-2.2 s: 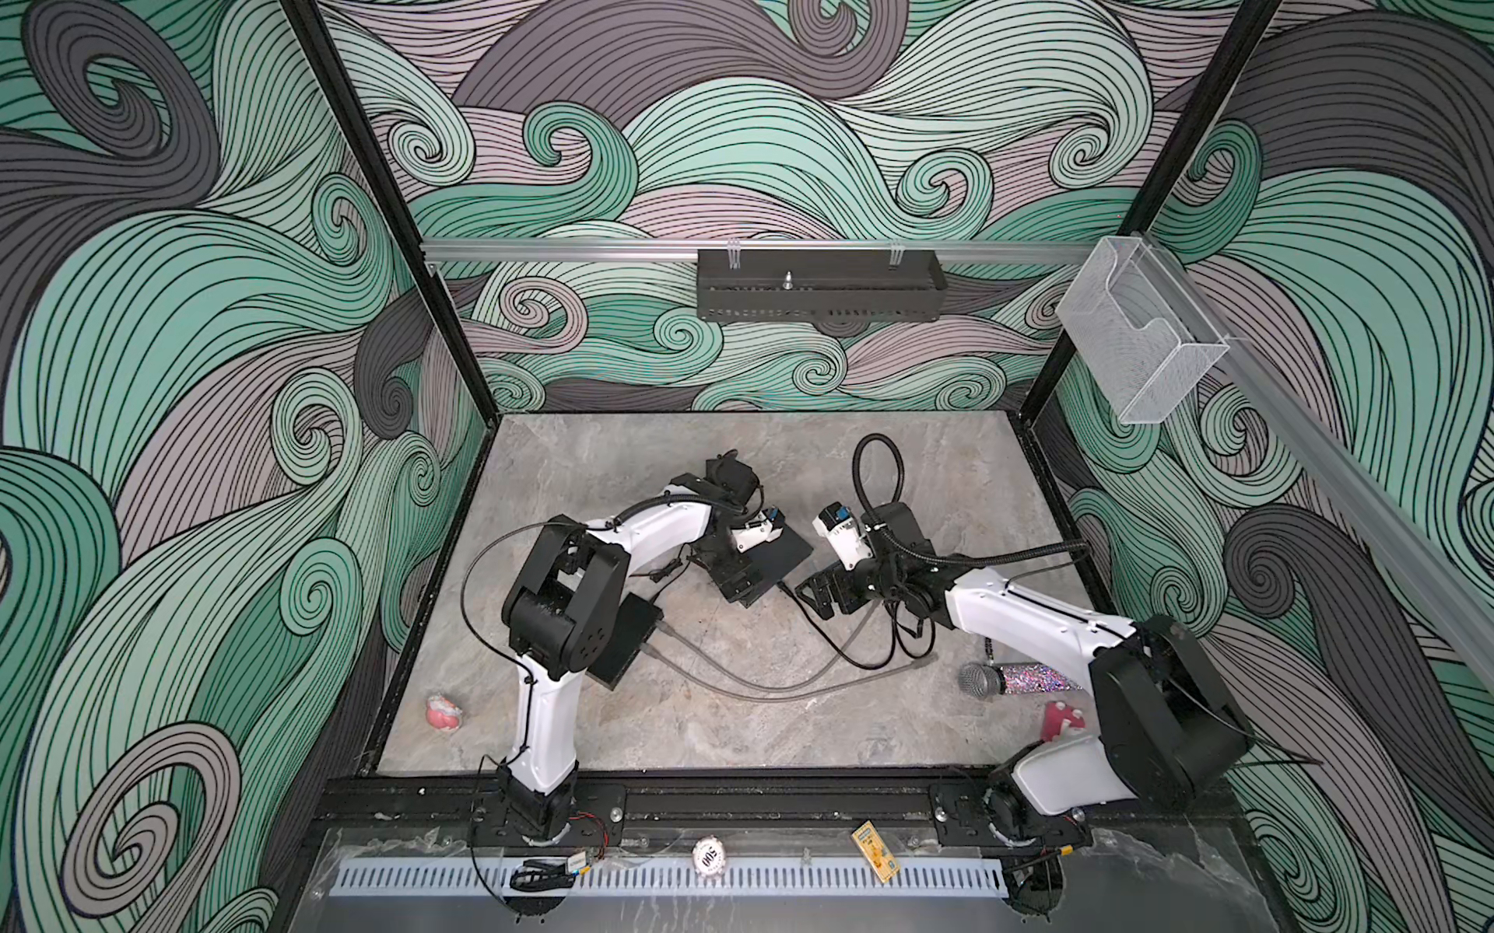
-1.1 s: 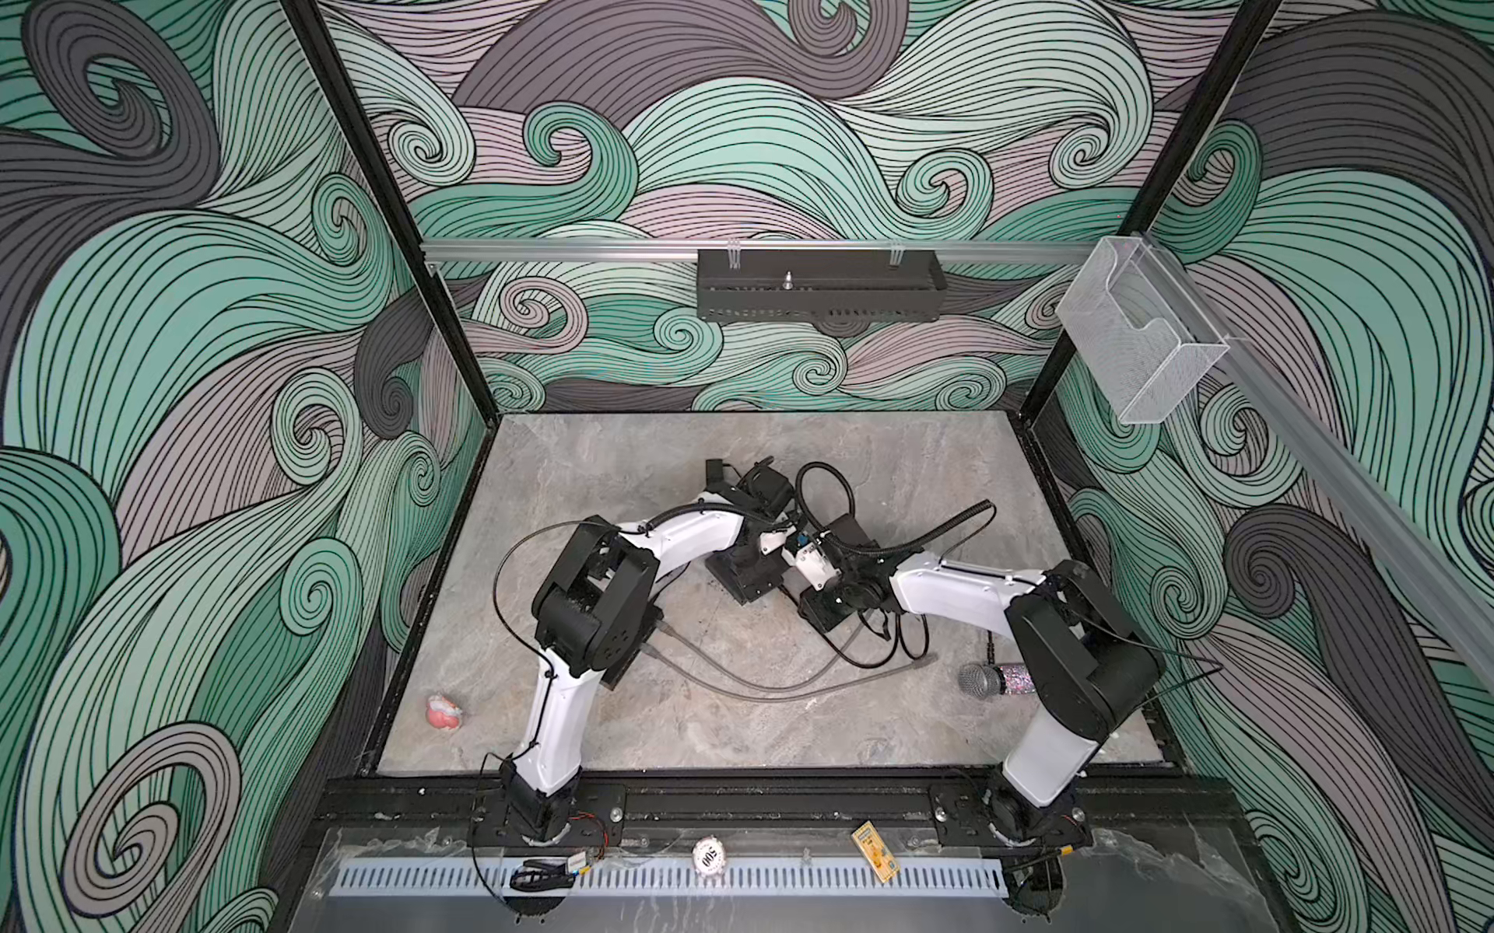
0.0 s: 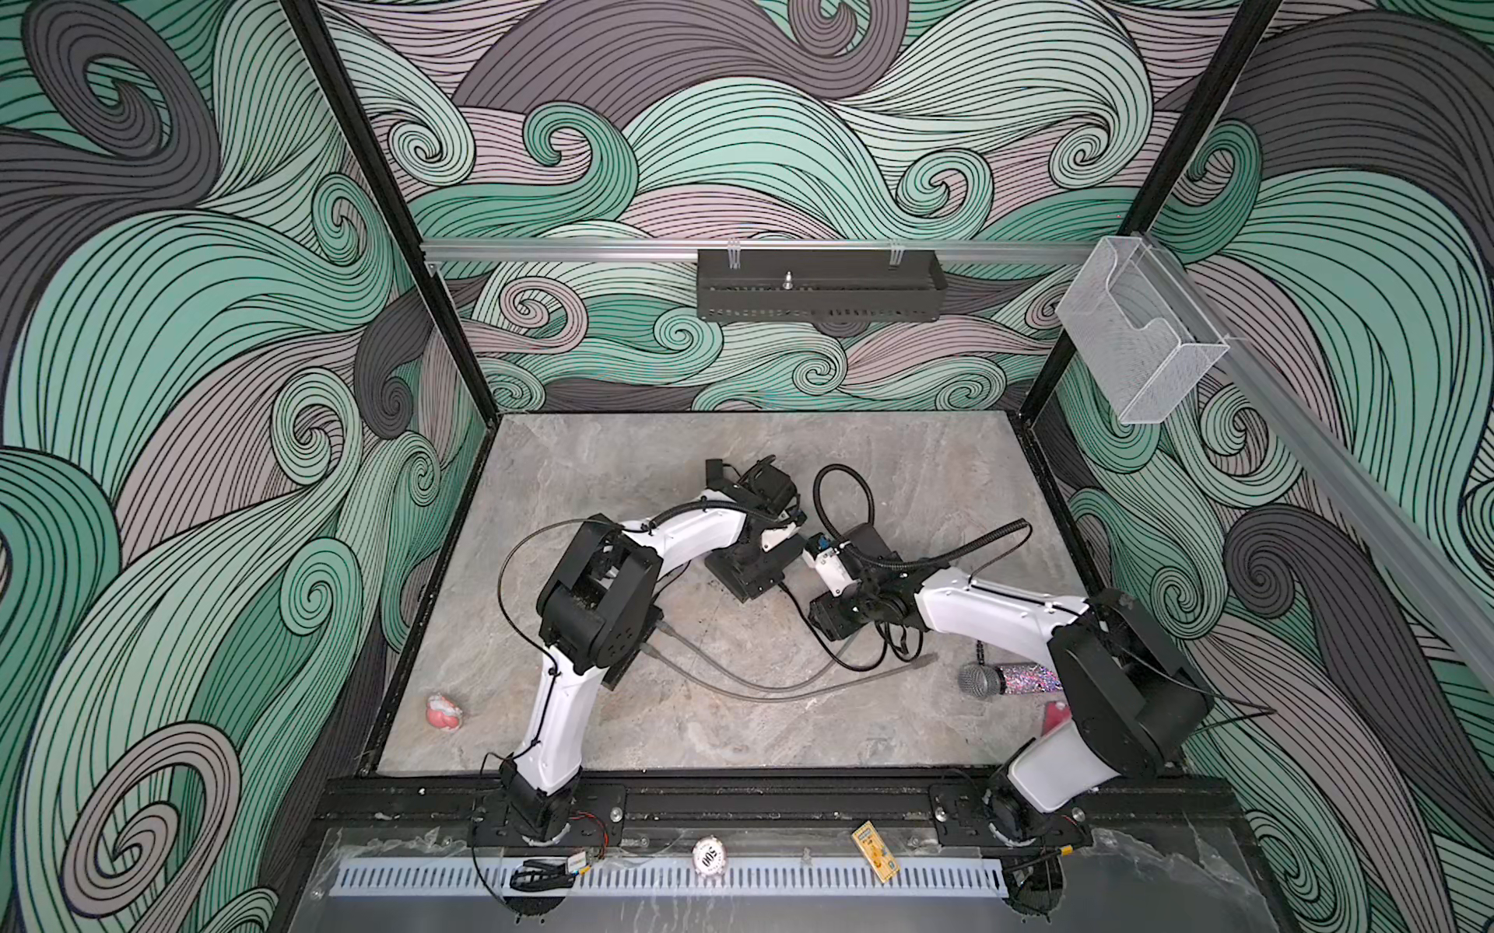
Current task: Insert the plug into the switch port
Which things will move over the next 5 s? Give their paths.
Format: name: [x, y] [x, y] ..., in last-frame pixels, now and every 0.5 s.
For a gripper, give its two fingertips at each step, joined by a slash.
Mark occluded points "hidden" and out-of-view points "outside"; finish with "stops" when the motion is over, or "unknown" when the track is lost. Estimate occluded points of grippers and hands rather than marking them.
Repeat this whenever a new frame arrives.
black ethernet cable with plug: [873, 627] [873, 627] [873, 624] [876, 623] [884, 627] [899, 638] [913, 641] [915, 626] [904, 610] [890, 577] [877, 540]
robot's left gripper: [728, 544]/[758, 587] [728, 544]/[758, 586] [728, 544]/[758, 586] [729, 545]/[761, 585] [739, 528]/[782, 563] [688, 585]/[736, 609] [633, 610]/[681, 635] [601, 631]/[653, 652] [603, 631]/[658, 649] [598, 634]/[652, 650] [611, 637]/[666, 652]
robot's right gripper: [811, 621]/[836, 605] [806, 627]/[825, 613] [818, 628]/[819, 627] [815, 629]/[827, 620] [838, 584]/[874, 563] [864, 628]/[914, 613] [869, 631]/[921, 627] [905, 609]/[965, 626] [908, 605]/[917, 608] [895, 522]/[896, 522] [855, 461]/[856, 461]

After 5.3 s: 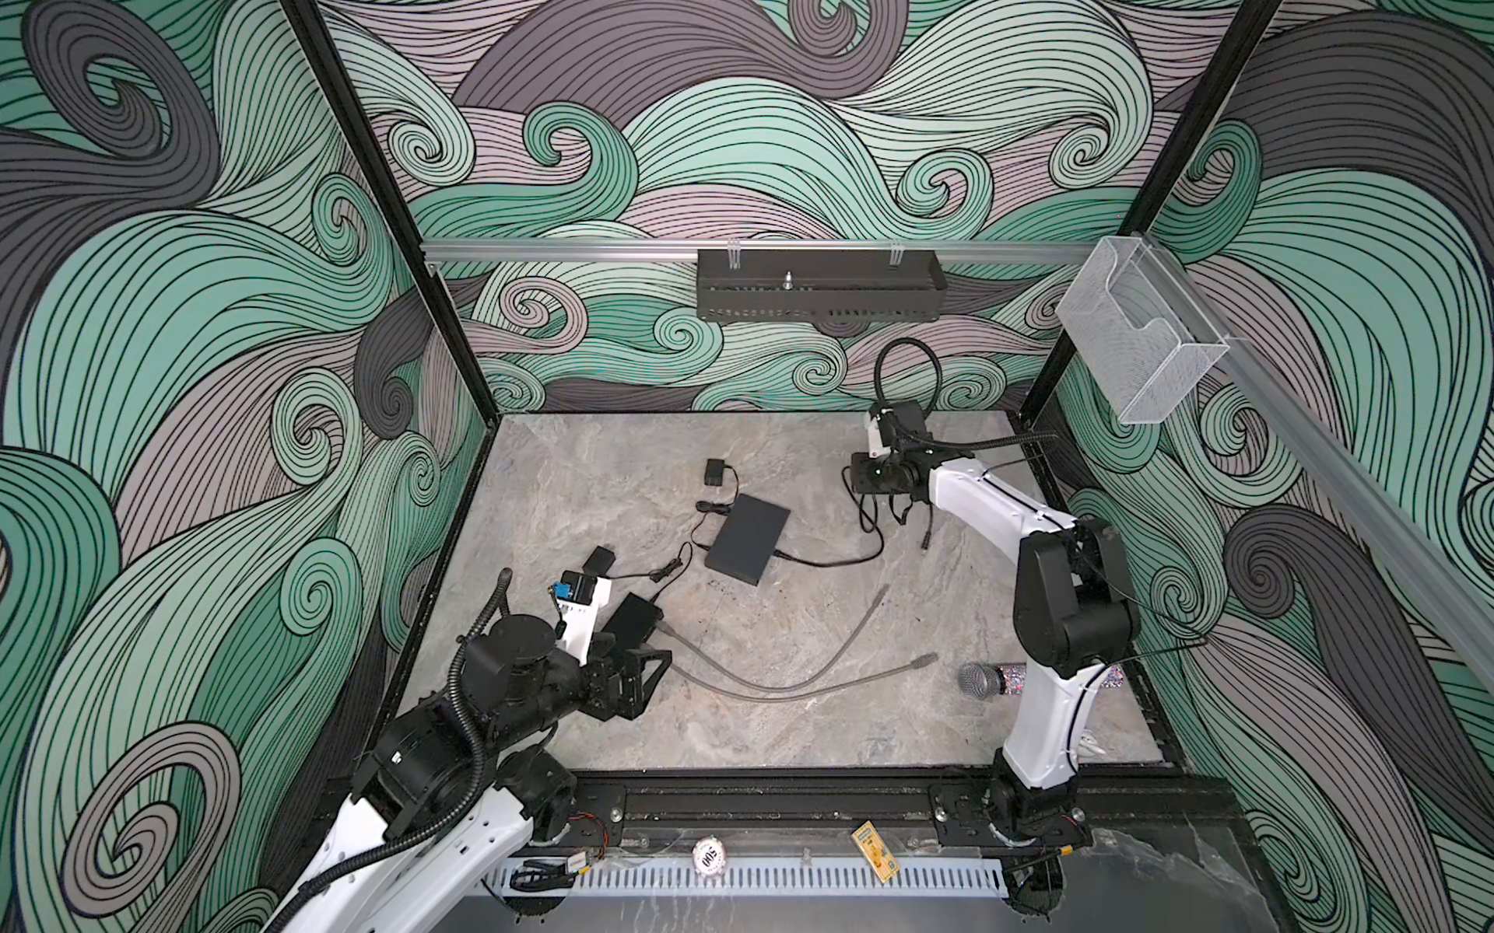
black ethernet cable with plug: [868, 518] [866, 522] [864, 527] [854, 534] [859, 536] [859, 541] [858, 543] [868, 554] [882, 561] [876, 545] [873, 540]
robot's left gripper: [616, 639]/[670, 653] [640, 628]/[693, 643] [715, 522]/[743, 514] [713, 526]/[740, 519] [725, 523]/[750, 516] [727, 519]/[750, 511] [722, 509]/[749, 499] [677, 460]/[722, 450] [680, 540]/[719, 528] [711, 515]/[745, 502] [720, 522]/[752, 508]
robot's right gripper: [854, 473]/[869, 473] [841, 493]/[861, 488] [801, 530]/[811, 523] [792, 565]/[804, 553] [796, 568]/[801, 562] [790, 563]/[790, 562] [800, 570]/[810, 557] [822, 540]/[846, 523] [802, 574]/[819, 567] [790, 562]/[801, 554] [784, 558]/[787, 555]

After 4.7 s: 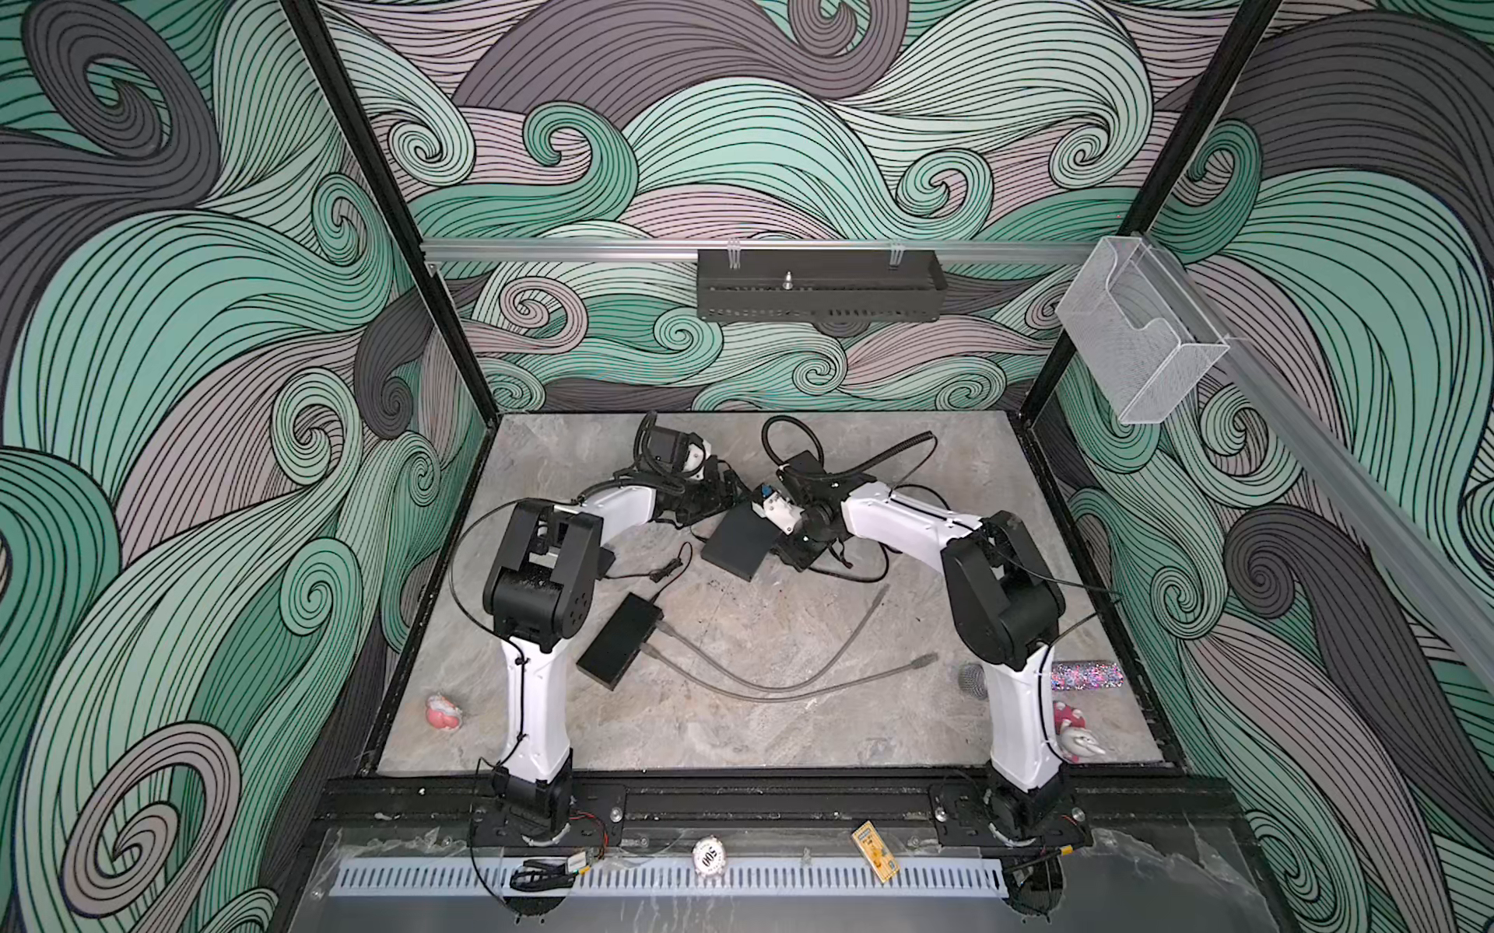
robot's left gripper: [717, 509]/[751, 495] [722, 522]/[753, 509] [725, 517]/[754, 503] [724, 517]/[754, 504] [715, 494]/[749, 476] [677, 500]/[716, 486] [652, 631]/[688, 619] [611, 604]/[653, 602] [573, 571]/[633, 564] [554, 558]/[617, 550] [533, 578]/[595, 568]
robot's right gripper: [785, 560]/[795, 551] [783, 557]/[785, 555] [782, 553]/[784, 551] [782, 555]/[784, 553] [784, 560]/[802, 544] [845, 571]/[878, 553] [879, 642]/[932, 632] [940, 599]/[1004, 601] [931, 589]/[999, 581] [930, 579]/[993, 574] [930, 544]/[990, 546]

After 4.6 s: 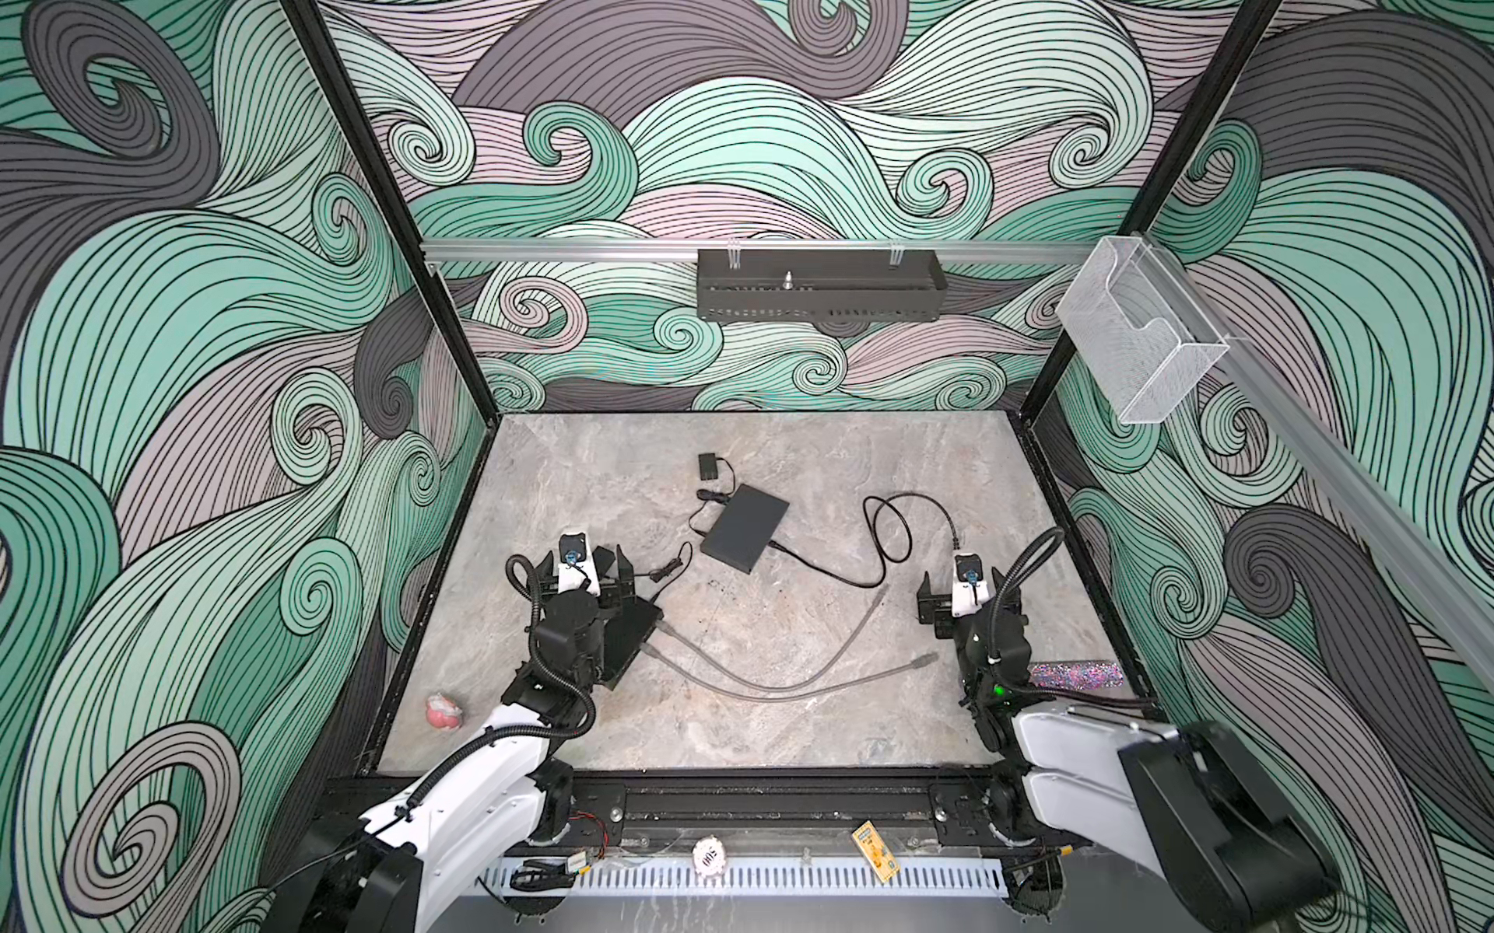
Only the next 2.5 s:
robot's left gripper: [552, 555]/[616, 548] [528, 579]/[590, 567] [517, 581]/[578, 564] [526, 560]/[583, 547] [525, 541]/[580, 528] [544, 540]/[598, 534]
robot's right gripper: [929, 575]/[991, 572] [933, 533]/[993, 536] stops

